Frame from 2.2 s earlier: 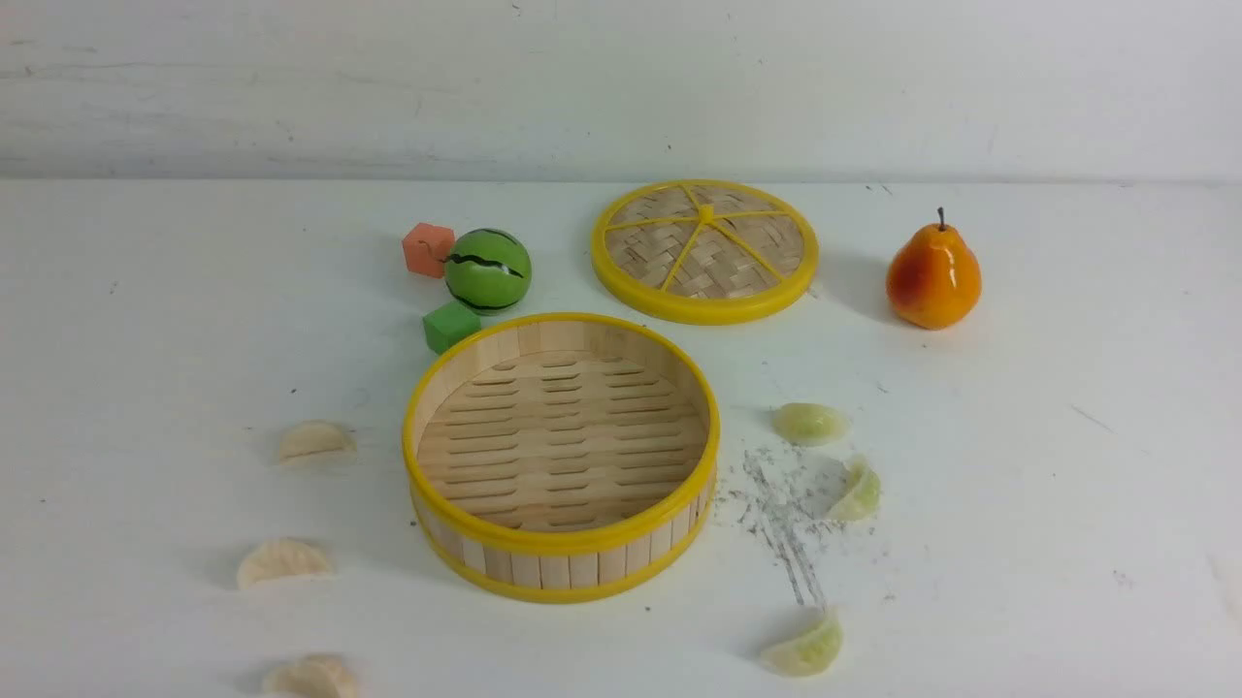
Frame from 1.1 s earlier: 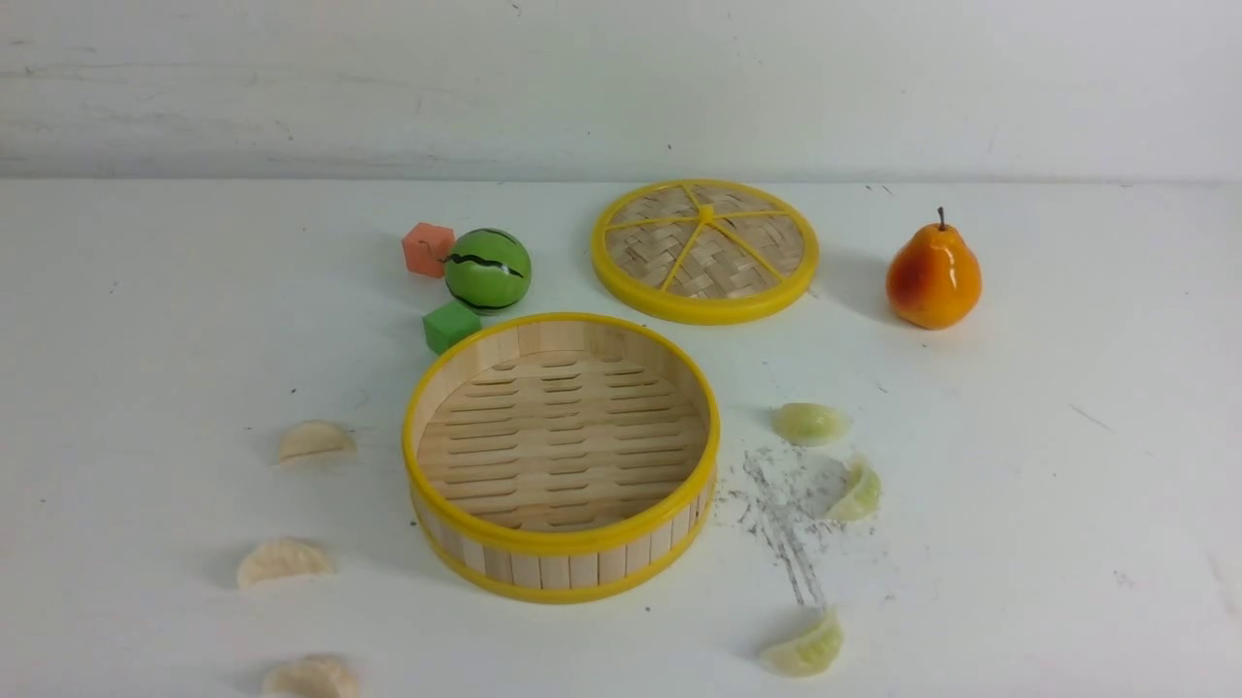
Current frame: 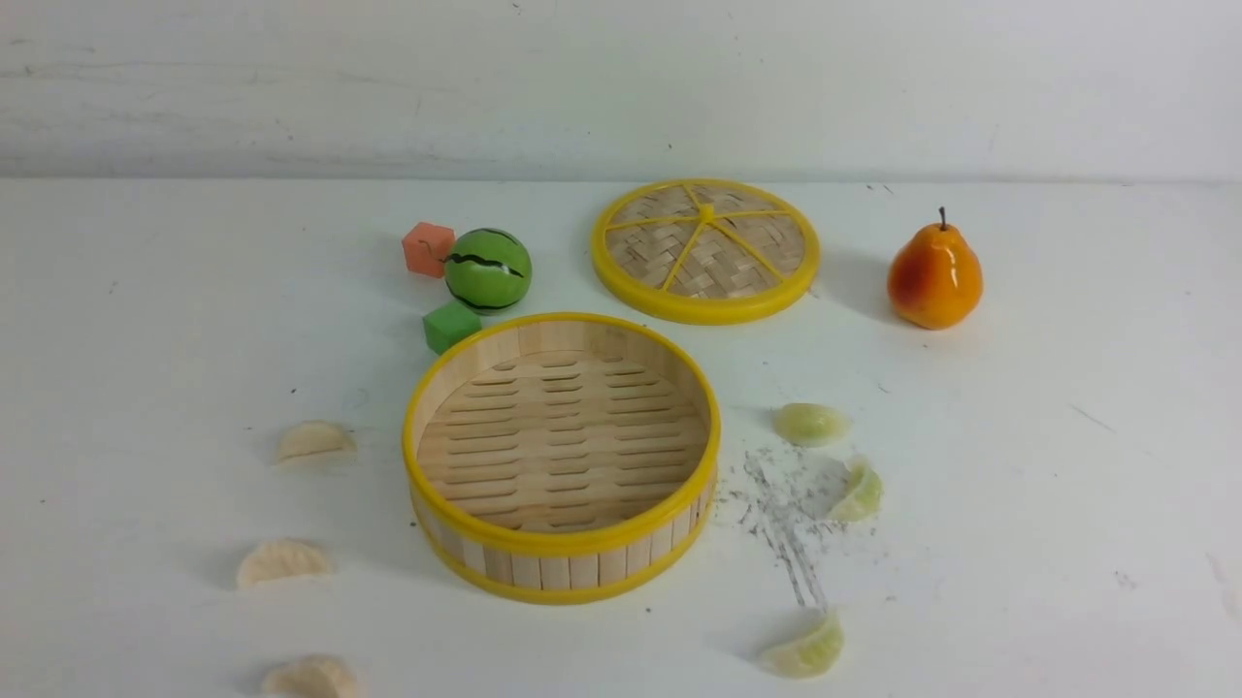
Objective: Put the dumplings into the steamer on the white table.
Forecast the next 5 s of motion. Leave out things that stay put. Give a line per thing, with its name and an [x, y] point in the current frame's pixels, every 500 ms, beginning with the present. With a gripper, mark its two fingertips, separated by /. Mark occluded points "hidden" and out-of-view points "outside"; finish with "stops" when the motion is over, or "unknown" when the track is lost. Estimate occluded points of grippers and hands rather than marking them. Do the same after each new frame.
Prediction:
white dumpling: [314, 440] [314, 440] [314, 440] [314, 440] [313, 439] [311, 439] [315, 437] [316, 425] [340, 374] [456, 345] [530, 405]
robot's left gripper: outside outside outside [244, 507]/[244, 507] [286, 390]/[313, 398] [288, 405]/[338, 434] [313, 423]/[342, 422] [297, 428]/[345, 425] [297, 364]/[332, 363] [513, 404]/[545, 405] [496, 382]/[549, 382]
robot's right gripper: outside outside outside [1086, 609]/[1088, 608] [1008, 658]/[1010, 656] [993, 646]/[995, 644] [983, 638]/[986, 635] [980, 635]/[983, 632] [978, 633]/[982, 629] [979, 621]/[984, 616] [974, 622]/[980, 616]

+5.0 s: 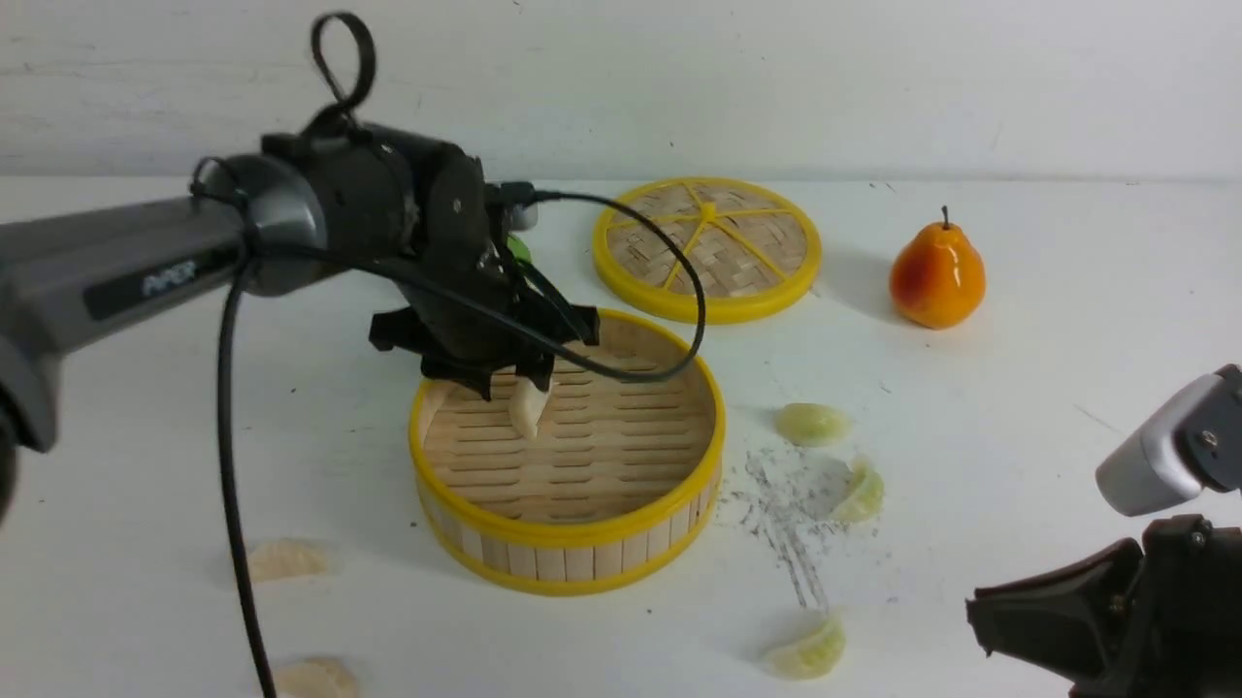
white dumpling: [283, 562] [283, 562] [283, 562] [285, 566] [287, 569] [301, 531] [370, 446] [536, 372] [573, 417] [579, 416] [584, 415]
robot's left gripper: [496, 382]/[549, 382] [276, 454]/[329, 468] [262, 501]/[308, 517] [272, 528]/[310, 546] [267, 533]/[321, 550] [268, 558]/[308, 576] [340, 421]/[374, 423] [560, 362]/[591, 358] [562, 411]/[592, 415] [476, 307]/[541, 320] [312, 597]/[352, 623]
robot's right gripper: [974, 622]/[980, 616] [966, 627]/[971, 621] [964, 632]/[970, 625] [962, 639]/[969, 632] [962, 639]/[969, 631] [961, 644]/[968, 636] [962, 631]/[971, 622] [965, 618]/[975, 608] [965, 618]/[975, 608] [958, 624]/[968, 614] [954, 633]/[965, 622]

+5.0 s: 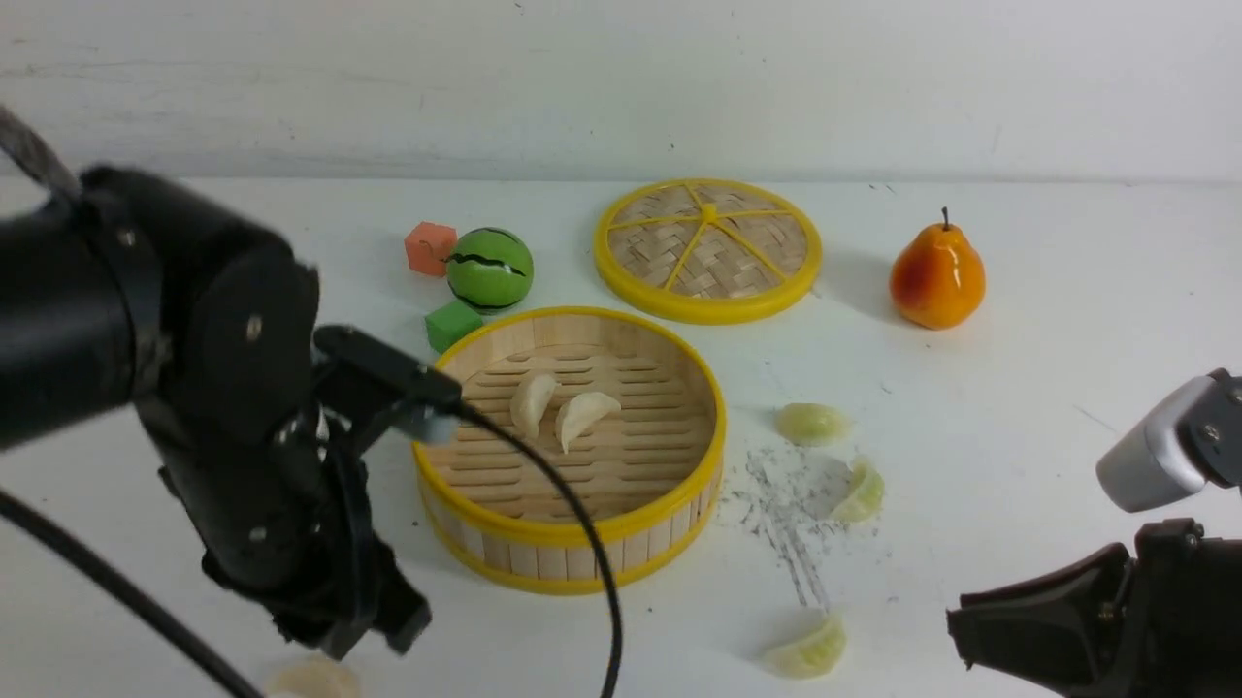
white dumpling: [310, 679] hidden hidden hidden [506, 341] [503, 369] [496, 383] stops
robot's left gripper: [312, 597]/[352, 623] [308, 645]/[342, 682] [322, 669]/[362, 693] [321, 676]/[342, 683] [525, 283]/[545, 287] [505, 335]/[519, 345] [492, 343]/[526, 365] [454, 142]/[484, 151] [143, 240]/[143, 240] outside outside
robot's right gripper: [954, 633]/[965, 622] [953, 635]/[964, 623] [951, 634]/[963, 622] [951, 633]/[963, 621] [947, 630]/[960, 618] [947, 625]/[960, 613] [946, 624]/[960, 610] [939, 616]/[953, 603] [915, 650]/[936, 635] [931, 490]/[968, 460] [811, 414]/[834, 371]

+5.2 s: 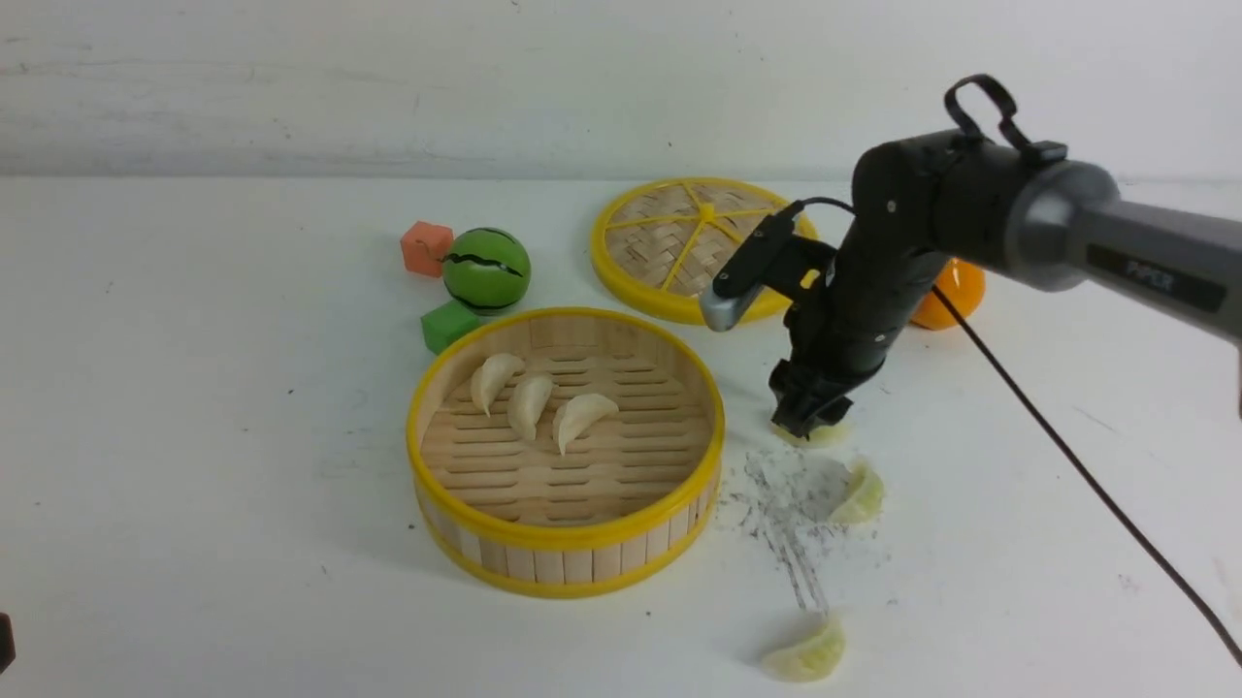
green dumpling: [809, 427] [826, 437] [800, 415] [675, 354] [664, 409] [658, 429] stops
green dumpling: [858, 493] [858, 497] [862, 514] [862, 514] [862, 514] [862, 514] [862, 514] [862, 515] [862, 516] [638, 482] [503, 467]
robot's right gripper: [790, 425]/[816, 387] [808, 441]/[828, 424] [796, 405]/[817, 392] [628, 325]/[652, 323] [635, 406]/[660, 410] [643, 389]/[688, 394] [835, 221]/[889, 206] [826, 481]/[875, 478] [840, 514]/[870, 510] [587, 359]/[617, 355] [485, 466]/[515, 460]

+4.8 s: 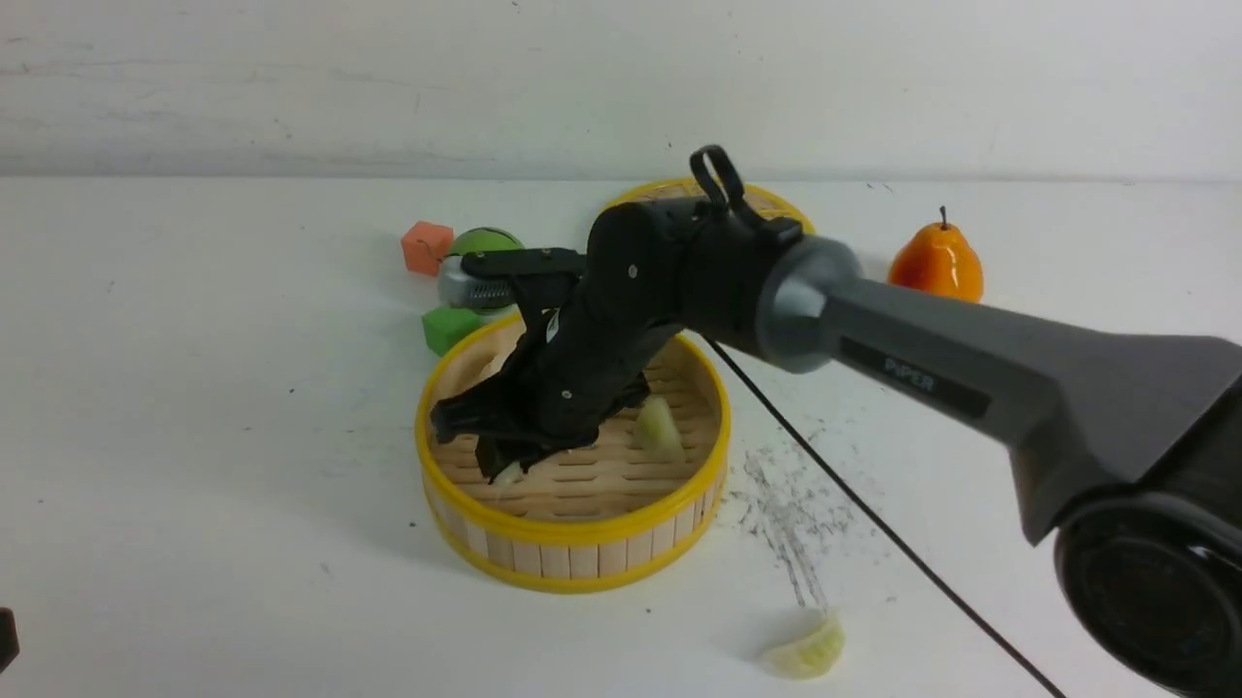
green dumpling: [805, 648] [805, 648] [805, 648] [803, 652] [797, 661] [744, 526] [667, 408] [562, 481] stops
robot's right gripper: [487, 456]/[517, 449] [468, 457]/[522, 447] [687, 261]/[757, 238] [805, 591]/[875, 605] [773, 632]/[812, 637] [817, 637]/[845, 626] [586, 344]/[610, 329] [529, 468]/[548, 451] [527, 469]/[564, 450] [540, 457]/[575, 442] [616, 221]/[642, 205]

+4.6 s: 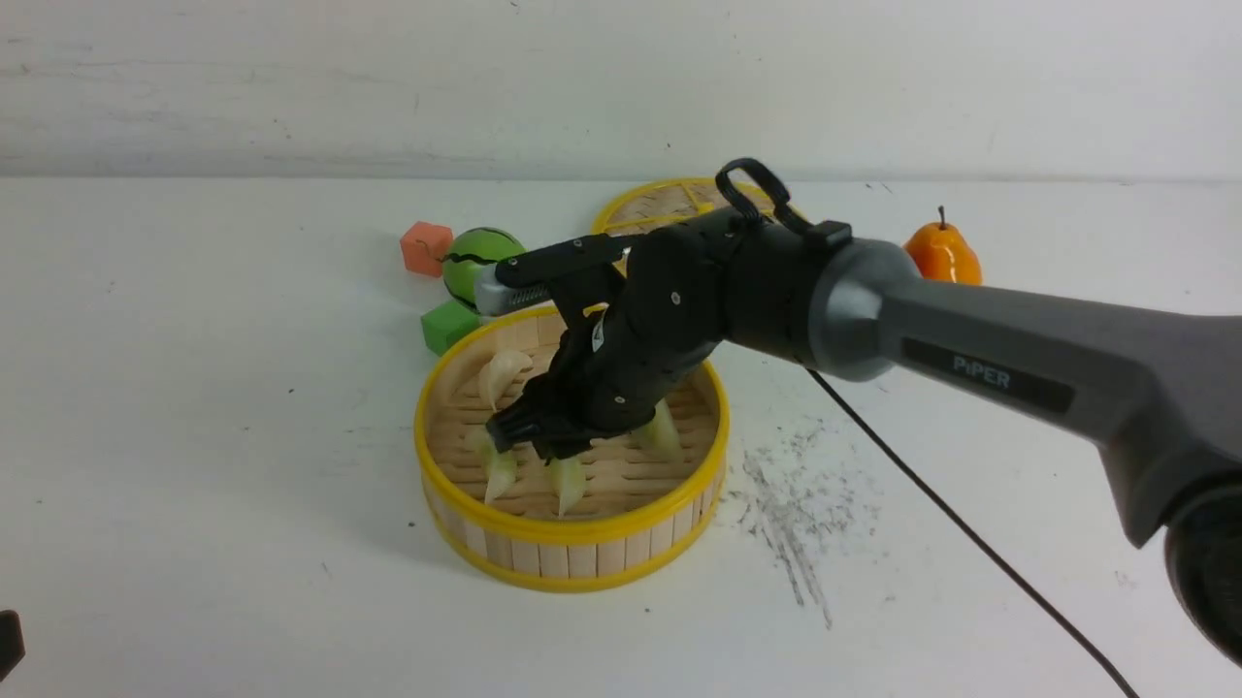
robot's left gripper: outside outside/[4, 618] outside/[5, 620] outside/[4, 625] outside/[5, 626] outside/[6, 627] outside/[8, 627] outside/[9, 628] outside outside outside
robot's right gripper: [537, 445]/[574, 429] [709, 120]/[722, 111] [1042, 306]/[1042, 306] [958, 571]/[960, 570] [1170, 651]/[1172, 649] outside outside stops

